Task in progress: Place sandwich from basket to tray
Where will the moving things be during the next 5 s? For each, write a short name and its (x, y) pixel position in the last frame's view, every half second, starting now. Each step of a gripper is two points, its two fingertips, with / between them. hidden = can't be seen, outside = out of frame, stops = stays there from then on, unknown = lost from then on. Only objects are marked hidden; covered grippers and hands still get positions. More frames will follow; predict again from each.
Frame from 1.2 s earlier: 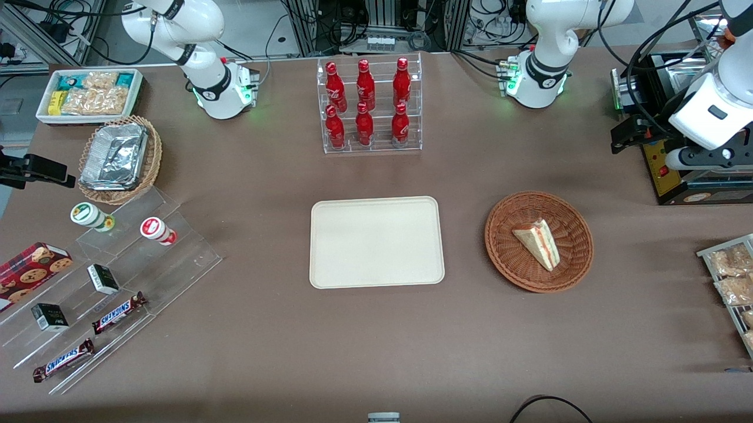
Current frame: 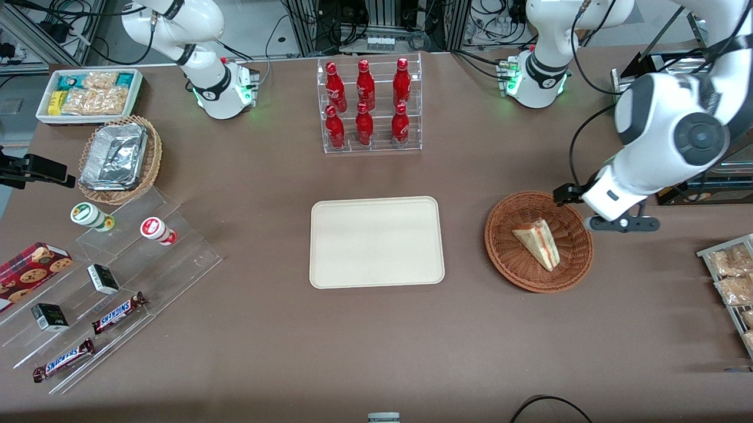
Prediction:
triangular sandwich: (538, 243) (538, 243) (538, 243) (538, 243) (538, 243) (536, 243) (513, 246) (451, 245) (394, 244) (380, 244) (378, 244)
gripper: (558, 204)/(597, 204) (541, 221)/(572, 208) (543, 235)/(562, 213) (535, 240)/(554, 219) (528, 241)/(545, 221) (537, 237)/(546, 229) (513, 234)/(518, 232) (435, 234)/(441, 232) (386, 230)/(391, 229) (374, 231)/(379, 230) (365, 239)/(388, 230)

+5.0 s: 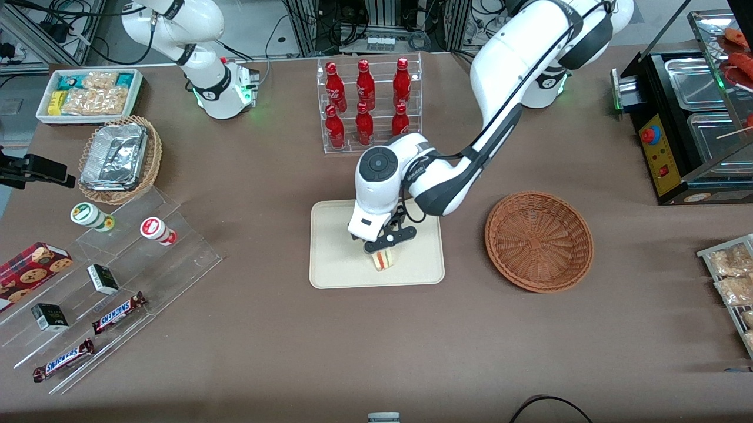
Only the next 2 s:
gripper: (365, 239)/(389, 230) (384, 240)/(420, 232) (448, 255)/(487, 245) (503, 247)/(545, 241) (567, 209)/(612, 208)

